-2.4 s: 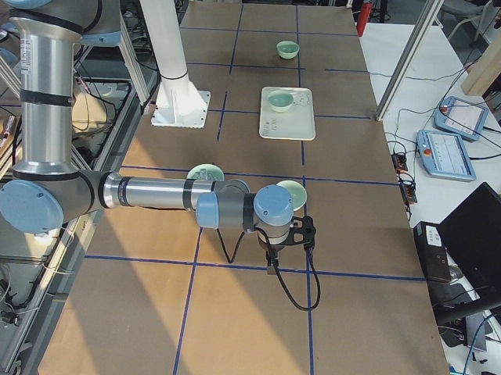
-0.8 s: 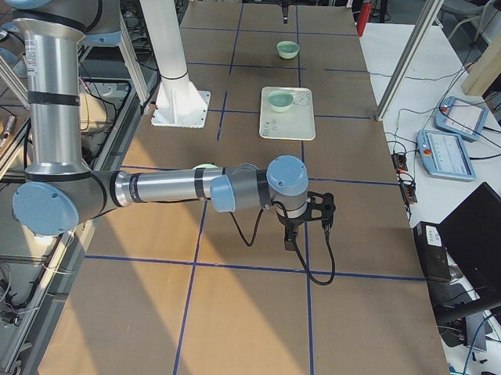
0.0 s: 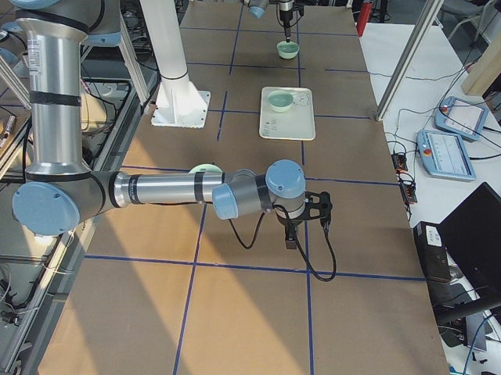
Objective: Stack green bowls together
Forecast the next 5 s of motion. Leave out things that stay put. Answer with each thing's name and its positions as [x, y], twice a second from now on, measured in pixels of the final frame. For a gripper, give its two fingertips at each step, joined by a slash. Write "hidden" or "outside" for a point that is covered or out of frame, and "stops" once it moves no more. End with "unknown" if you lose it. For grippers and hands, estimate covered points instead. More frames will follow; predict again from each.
light green bowl: [287, 50] [287, 50] [287, 49] [287, 46] [287, 44] [289, 43] [295, 42] [298, 46] [292, 66] [287, 86] [284, 91]
light green bowl: hidden hidden hidden hidden hidden [290, 196] [290, 196] [290, 194] [294, 184] [298, 174] [300, 171]
robot's left gripper: [286, 36]/[287, 43] [287, 39]/[288, 45] [286, 42]/[287, 48] [286, 45]/[286, 46] [284, 42]/[284, 43] [287, 37]/[287, 37] [291, 37]/[291, 37] [293, 42]/[293, 42] [288, 62]/[288, 62] [282, 82]/[282, 82] [277, 87]/[278, 88]
robot's right gripper: [294, 215]/[293, 242] [293, 214]/[293, 241] [292, 212]/[292, 239] [294, 200]/[294, 224] [295, 201]/[295, 223] [292, 200]/[293, 221] [290, 201]/[290, 220] [288, 206]/[289, 211] [291, 196]/[291, 197] [298, 185]/[298, 186] [301, 181]/[301, 181]

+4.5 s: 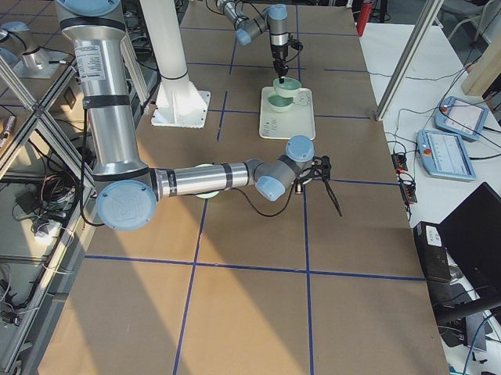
light green bowl: [287, 87] [284, 91] [283, 92] [282, 94] [280, 98] hidden hidden hidden [280, 98] stops
light green bowl: [298, 173] [300, 171] [301, 170] [303, 163] [309, 148] hidden hidden hidden [281, 92] stops
robot's left gripper: [281, 83]/[281, 83] [277, 87]/[278, 88] [277, 88]/[277, 88] [276, 87]/[278, 89] [276, 80]/[282, 86] [286, 63]/[291, 70] [294, 47]/[298, 53] [301, 32]/[303, 40] [306, 18]/[306, 26] [306, 12]/[305, 21] [305, 12]/[305, 21]
robot's right gripper: [298, 184]/[298, 185] [301, 180]/[301, 181] [301, 180]/[301, 181] [302, 178]/[302, 179] [307, 158]/[307, 159] [303, 126]/[303, 127] [294, 109]/[294, 110] [285, 103]/[285, 103] [282, 101]/[282, 102] [284, 100]/[284, 101] [288, 92]/[288, 106]

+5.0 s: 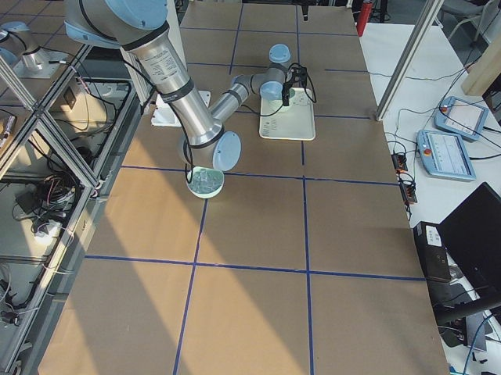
robot's left gripper: [305, 12]/[305, 21] [304, 8]/[303, 17] outside/[297, 8] outside outside outside stops
robot's right gripper: [287, 92]/[287, 106] [293, 102]/[294, 117] [294, 133]/[299, 150] [293, 180]/[301, 201] [287, 218]/[294, 244] [285, 227]/[290, 254] [277, 239]/[278, 267] stops

